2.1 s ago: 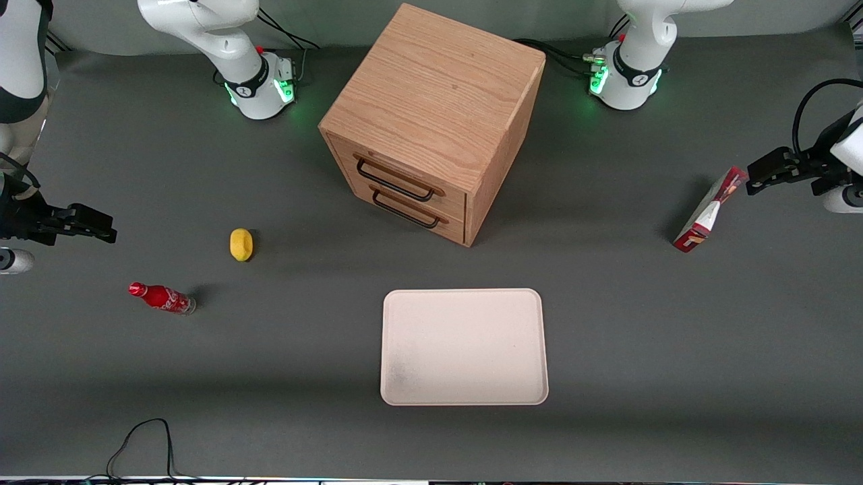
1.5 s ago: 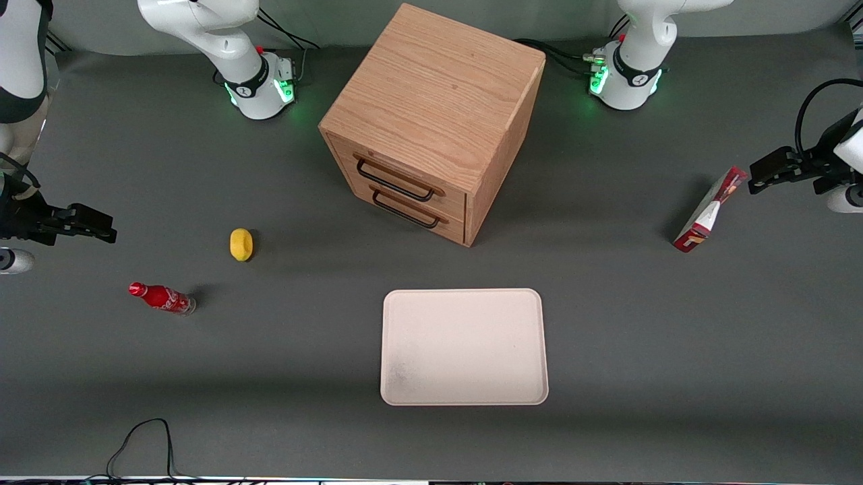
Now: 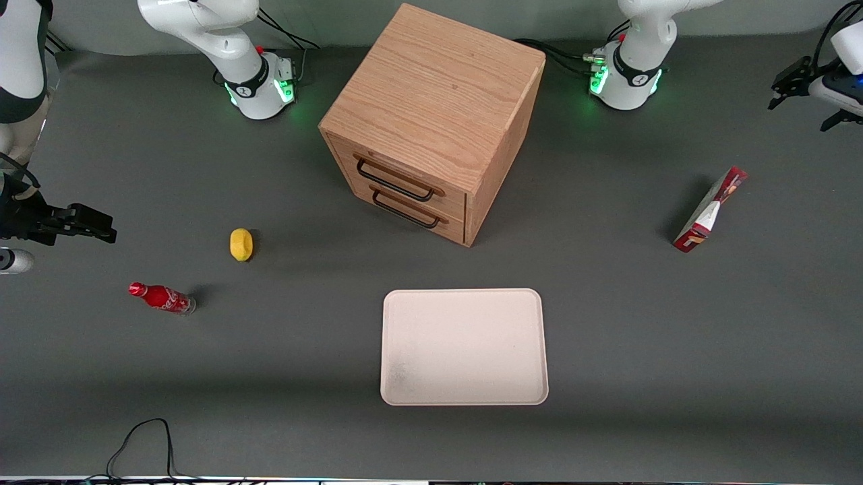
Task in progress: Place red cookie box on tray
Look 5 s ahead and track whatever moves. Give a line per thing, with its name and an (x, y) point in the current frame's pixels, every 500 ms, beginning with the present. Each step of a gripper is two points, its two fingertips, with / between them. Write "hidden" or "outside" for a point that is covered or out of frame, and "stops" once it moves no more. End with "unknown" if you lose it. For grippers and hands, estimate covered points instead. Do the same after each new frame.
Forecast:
red cookie box: (709, 210) (709, 210) (709, 210) (709, 210) (709, 210) (709, 208) (749, 189) (812, 156) (726, 194) (640, 232) (550, 267)
gripper: (772, 107)/(821, 127) (763, 131)/(807, 153) (718, 170)/(753, 191) (703, 183)/(735, 203) (703, 193)/(725, 207) (715, 201)/(716, 202) (757, 183)/(758, 184) (843, 136)/(845, 136) (801, 162)/(802, 163) (663, 219)/(665, 218) (548, 260)/(549, 260)

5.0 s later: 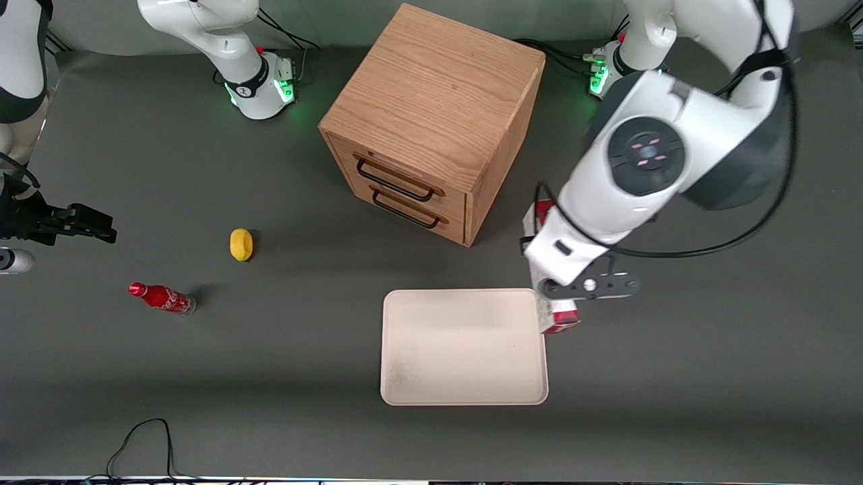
red cookie box: (550, 265) (538, 305) (531, 328) (528, 335) stops
gripper: (550, 259)/(551, 259) (534, 302)/(535, 302) (527, 324)/(528, 324) (524, 331)/(525, 331) (516, 334)/(539, 334) (530, 299)/(578, 297) (588, 219)/(648, 213) (686, 208)/(745, 204) (740, 202)/(800, 199) (752, 202)/(812, 200) (741, 197)/(800, 197)

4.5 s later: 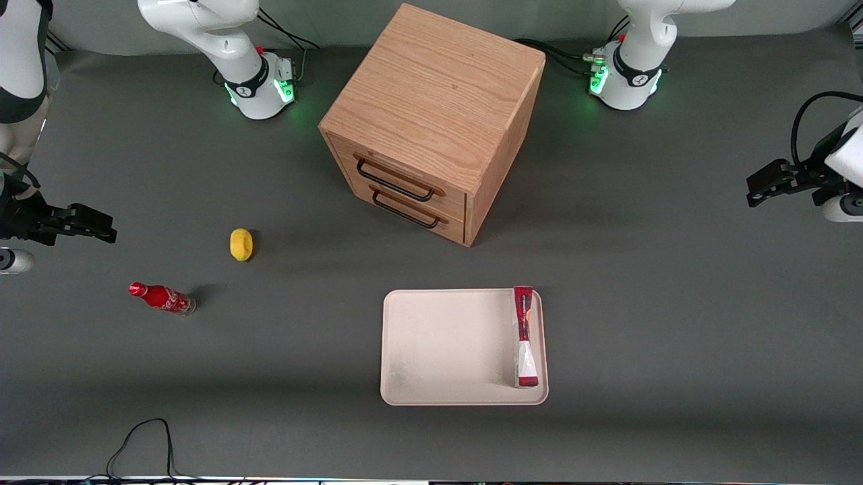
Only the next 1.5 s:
gripper: (752, 202)/(812, 201) (741, 197)/(801, 197) (739, 194)/(798, 194) (739, 190)/(798, 191)

